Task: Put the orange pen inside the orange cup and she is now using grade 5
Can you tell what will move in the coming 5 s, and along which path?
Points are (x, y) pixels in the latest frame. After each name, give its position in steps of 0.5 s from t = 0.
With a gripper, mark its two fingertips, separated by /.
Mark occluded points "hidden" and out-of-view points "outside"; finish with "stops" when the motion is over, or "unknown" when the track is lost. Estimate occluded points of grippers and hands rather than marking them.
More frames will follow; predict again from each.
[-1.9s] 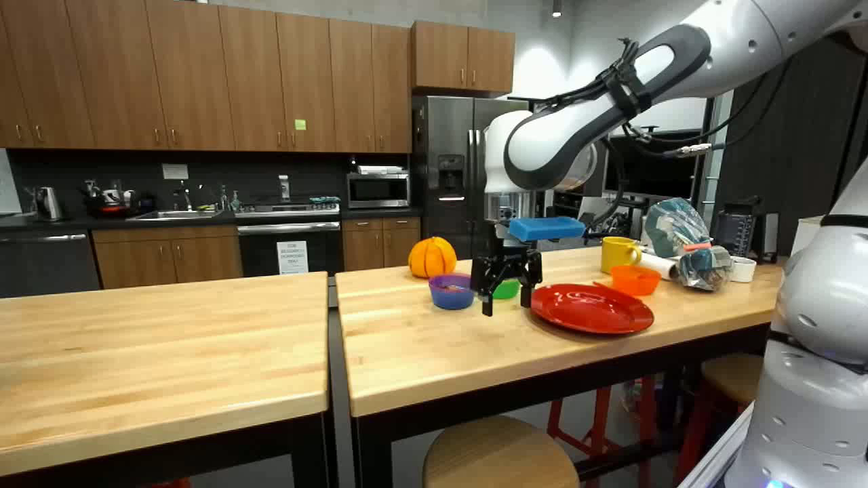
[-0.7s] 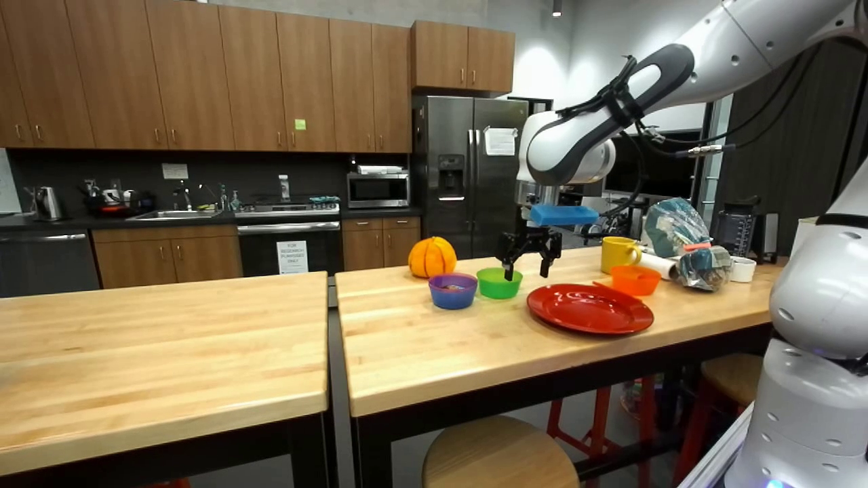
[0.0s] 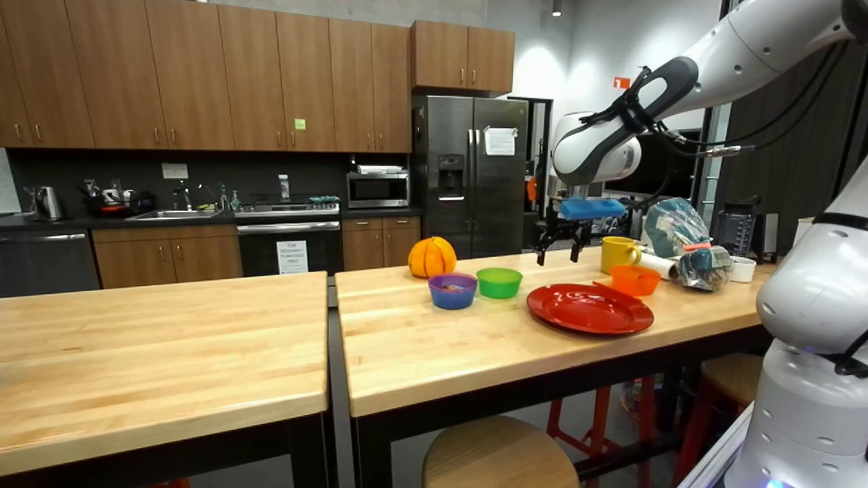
gripper: (572, 263)/(541, 266) (584, 261)/(554, 264) (584, 261)/(554, 264) (590, 261)/(560, 265) (620, 265)/(589, 270) (658, 277)/(627, 282) (659, 286)/(629, 291) (653, 289)/(624, 295) (646, 294)/(624, 298) (630, 296)/(625, 297) (626, 293)/(622, 294)

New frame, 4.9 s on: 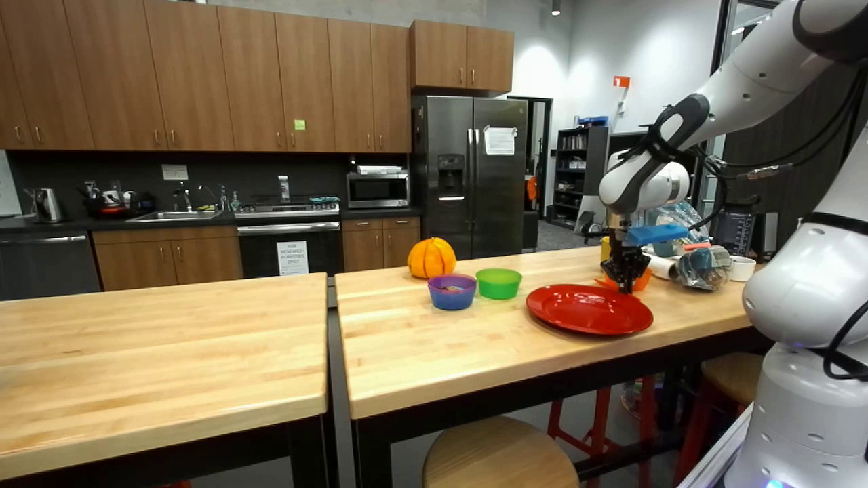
orange pen: (617, 289) (606, 271) (603, 240) (602, 218) (603, 220) (610, 222) (612, 219) (607, 221) (604, 225) (606, 232) (608, 238)
gripper: (628, 295)/(624, 296) (615, 278)/(611, 278) (605, 239)/(602, 238) (603, 215)/(600, 212) (602, 221)/(599, 218) (616, 216)/(613, 213) (612, 212)/(610, 209) (605, 221)/(603, 218) (601, 222)/(599, 220) (601, 228)/(599, 226) (605, 231)/(602, 227)

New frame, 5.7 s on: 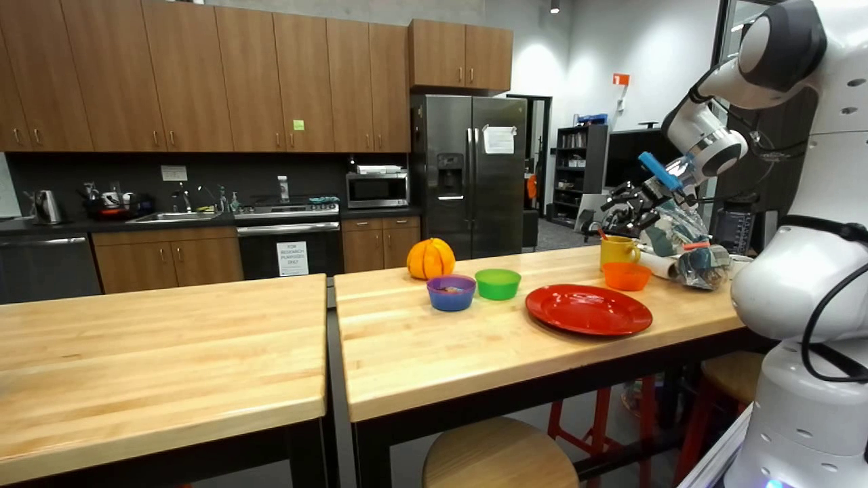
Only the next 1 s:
gripper: (616, 231)/(602, 212) (616, 222)/(591, 204) (611, 222)/(580, 211)

